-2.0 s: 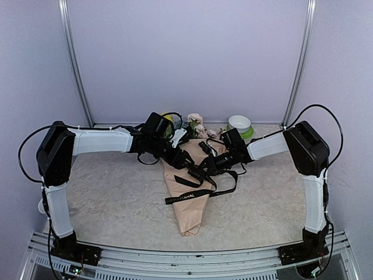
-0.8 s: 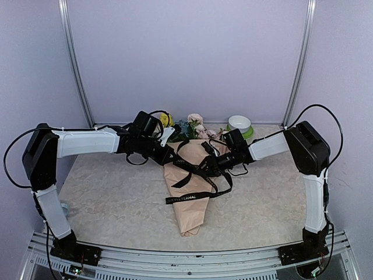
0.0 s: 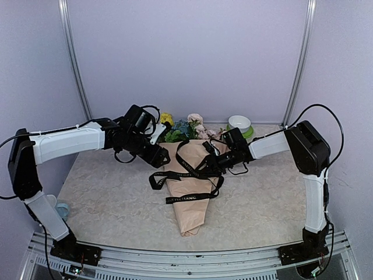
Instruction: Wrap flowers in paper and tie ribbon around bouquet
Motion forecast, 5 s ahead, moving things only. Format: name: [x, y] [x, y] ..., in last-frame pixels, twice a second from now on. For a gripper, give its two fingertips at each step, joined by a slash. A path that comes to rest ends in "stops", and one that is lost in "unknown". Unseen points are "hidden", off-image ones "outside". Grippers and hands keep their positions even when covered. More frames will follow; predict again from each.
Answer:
black printed ribbon: [188, 178] [188, 181] [188, 182] [186, 182] [184, 181] [182, 180] [180, 182] [180, 186] [179, 186] [178, 185] [178, 183]
robot's left gripper: [156, 152]/[169, 161] [180, 169]/[187, 177] [186, 172]/[192, 179] [186, 174]/[189, 176] [188, 178]/[188, 178] [194, 165]/[194, 165] [175, 156]/[179, 161] [198, 168]/[203, 185] [197, 172]/[201, 186] [196, 170]/[198, 177] [191, 170]/[191, 170]
robot's right gripper: [196, 171]/[201, 173] [197, 168]/[200, 169] [197, 164]/[200, 165] [197, 174]/[200, 174] [196, 162]/[196, 162] [196, 157]/[196, 157] [198, 164]/[198, 164] [197, 163]/[197, 163] [197, 162]/[197, 162] [199, 164]/[199, 164] [198, 168]/[199, 169]

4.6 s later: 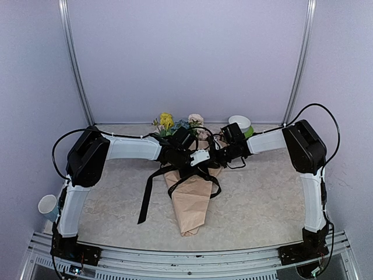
black printed ribbon: [178, 184] [178, 182] [178, 180] [177, 181] [177, 183] [177, 183] [177, 183] [180, 182] [183, 181] stops
robot's left gripper: [197, 171]/[198, 174] [190, 165]/[190, 165] [188, 150]/[188, 150] [189, 164]/[189, 164] [191, 165]/[191, 165] [188, 167]/[188, 167] [189, 166]/[189, 166] [188, 167]/[188, 167] [198, 171]/[198, 171] [196, 169]/[196, 169] [188, 169]/[188, 169]
robot's right gripper: [200, 165]/[200, 165] [197, 169]/[199, 170] [198, 182]/[201, 182] [213, 164]/[217, 164] [196, 167]/[200, 167] [191, 174]/[195, 172] [191, 185]/[194, 181] [192, 185]/[192, 185] [221, 172]/[221, 172] [243, 165]/[244, 165] [261, 164]/[268, 166]

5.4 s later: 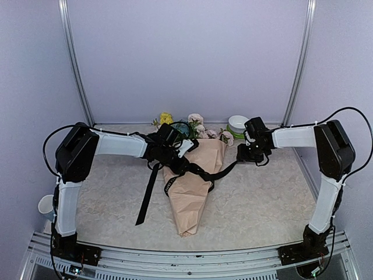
flower bouquet in peach paper: [191, 166] [191, 166] [191, 166] [191, 166] [191, 166] [191, 165] [192, 158] [192, 153] stops
black printed ribbon: [185, 181] [184, 181] [185, 179] [187, 177] [190, 161] [198, 153] [204, 167] [203, 178] [201, 180] stops
robot's left gripper: [186, 165]/[190, 169] [182, 156]/[191, 165] [142, 172]/[155, 177] [161, 170]/[161, 170] [160, 166]/[160, 166] [152, 169]/[152, 169] [140, 174]/[140, 174] [113, 175]/[113, 175] [105, 174]/[105, 174] [103, 174]/[103, 174] [101, 174]/[101, 174]
robot's right gripper: [237, 158]/[248, 159] [236, 162]/[237, 162] [239, 160]/[239, 160] [239, 149]/[239, 149] [219, 91]/[219, 90] [250, 76]/[250, 76] [316, 150]/[316, 150] [323, 173]/[323, 173] [322, 176]/[322, 177] stops

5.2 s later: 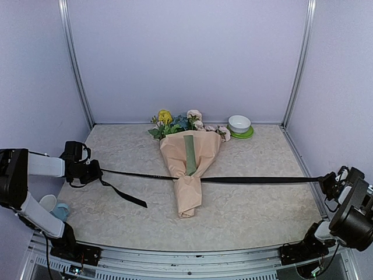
flower bouquet in peach paper: [189, 153] [189, 154] [189, 154] [188, 156] [188, 165] [188, 169] stops
black printed ribbon: [198, 181] [205, 162] [199, 169] [201, 187] [201, 202] [197, 203] [192, 194] [191, 192] [190, 192] [195, 204] [195, 204]
robot's left gripper: [101, 173]/[101, 173] [154, 117]/[154, 117] [169, 120]/[169, 120] [178, 158]/[178, 158] [185, 202]/[185, 202] [162, 160]/[162, 160] [162, 150]/[162, 150] [161, 146]/[161, 146] [148, 143]/[151, 145] [153, 184]/[169, 205] [170, 188]/[179, 210]
robot's right gripper: [321, 177]/[321, 177] [267, 122]/[267, 122] [219, 167]/[219, 167] [232, 205]/[250, 204] [197, 212]/[203, 189] [177, 211]/[179, 187] [165, 191]/[167, 181] [171, 194]/[172, 192] [178, 193]/[178, 193] [182, 196]/[182, 195] [181, 195]/[181, 195]

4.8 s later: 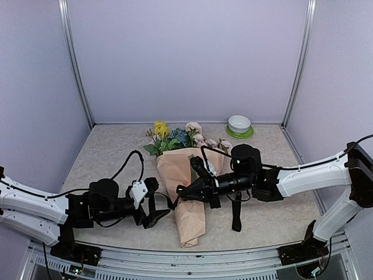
black printed ribbon: [195, 204] [195, 204] [195, 204] [195, 204] [195, 204] [179, 192] [168, 192] [165, 205] [163, 206] stops
robot's left gripper: [158, 189]/[169, 211] [182, 194]/[186, 205] [187, 199]/[187, 199] [187, 201]/[187, 201] [188, 203]/[188, 203] [193, 210]/[193, 210] [194, 213]/[194, 213] [193, 213]/[193, 213] [191, 204]/[191, 204] [191, 204]/[191, 204] [176, 185]/[191, 206]
robot's right gripper: [181, 195]/[181, 194] [181, 194]/[181, 194] [182, 195]/[182, 187] [222, 207]/[240, 201] [237, 225]/[237, 225] [176, 121]/[176, 121] [116, 144]/[125, 139] [143, 145]/[160, 129] [193, 199]/[196, 188] [182, 199]/[185, 192] [185, 191]/[185, 191]

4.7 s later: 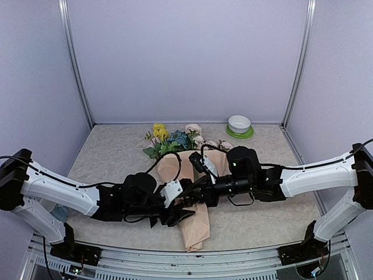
black printed ribbon: [163, 206] [161, 206] [158, 206] [157, 206] [164, 203] [195, 201] [202, 213] stops
robot's left gripper: [186, 195]/[194, 212] [126, 168]/[147, 169] [116, 193]/[121, 192] [118, 195]/[118, 195] [139, 171]/[139, 171] [245, 187]/[245, 187] [272, 219]/[272, 219] [264, 201]/[269, 235] [175, 157]/[183, 166] [176, 185]/[186, 196] [187, 189]/[187, 189]
robot's right gripper: [184, 192]/[184, 192] [185, 190]/[185, 190] [185, 192]/[185, 192] [184, 190]/[185, 190] [183, 181]/[183, 181] [184, 175]/[184, 175] [183, 180]/[184, 180] [185, 183]/[185, 183] [179, 181]/[180, 180] [177, 180]/[177, 179] [176, 180]/[176, 179]

